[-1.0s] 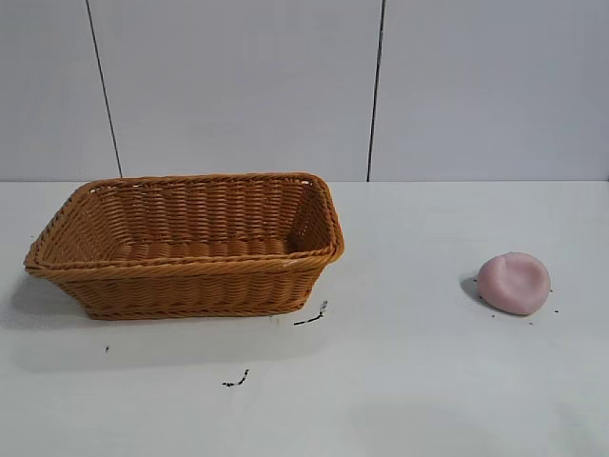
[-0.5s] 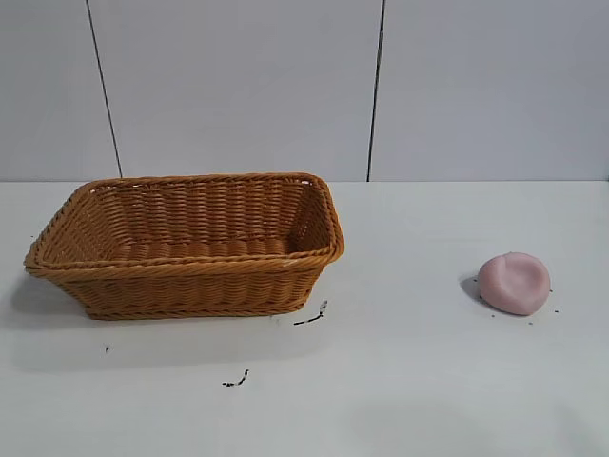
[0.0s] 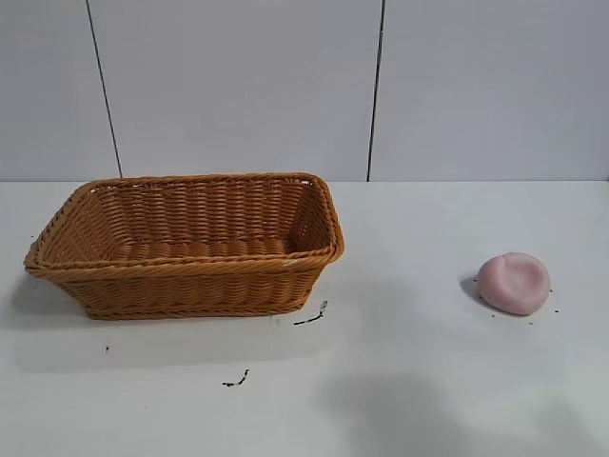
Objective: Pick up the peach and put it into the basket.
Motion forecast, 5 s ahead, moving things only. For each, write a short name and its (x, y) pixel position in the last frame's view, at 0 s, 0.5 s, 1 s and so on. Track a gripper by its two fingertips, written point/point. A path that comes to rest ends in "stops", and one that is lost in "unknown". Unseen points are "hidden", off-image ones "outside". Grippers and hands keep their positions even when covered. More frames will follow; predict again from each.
pink peach: (514, 283) (514, 283) (514, 283) (514, 283) (514, 283) (481, 251) (379, 175) (279, 107) (232, 220) (223, 246) (223, 246)
black gripper: outside (552, 197)/(607, 194) (480, 239)/(565, 236) (473, 262)/(558, 257) (471, 282)/(554, 277) (468, 252)/(501, 236) (367, 176)/(400, 158) (268, 109)/(300, 88) (218, 222)/(253, 201) (198, 219)/(275, 192) (272, 122)/(351, 111)

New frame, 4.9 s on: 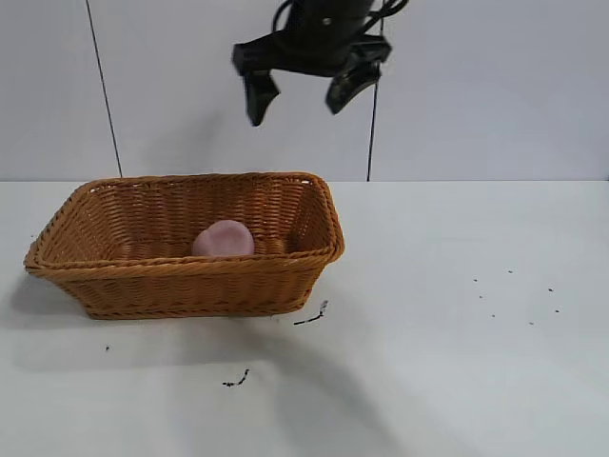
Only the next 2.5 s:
black gripper: (256, 125)/(334, 113) (354, 107)/(440, 101) (452, 90)/(545, 89) (569, 75)/(607, 78) outside outside

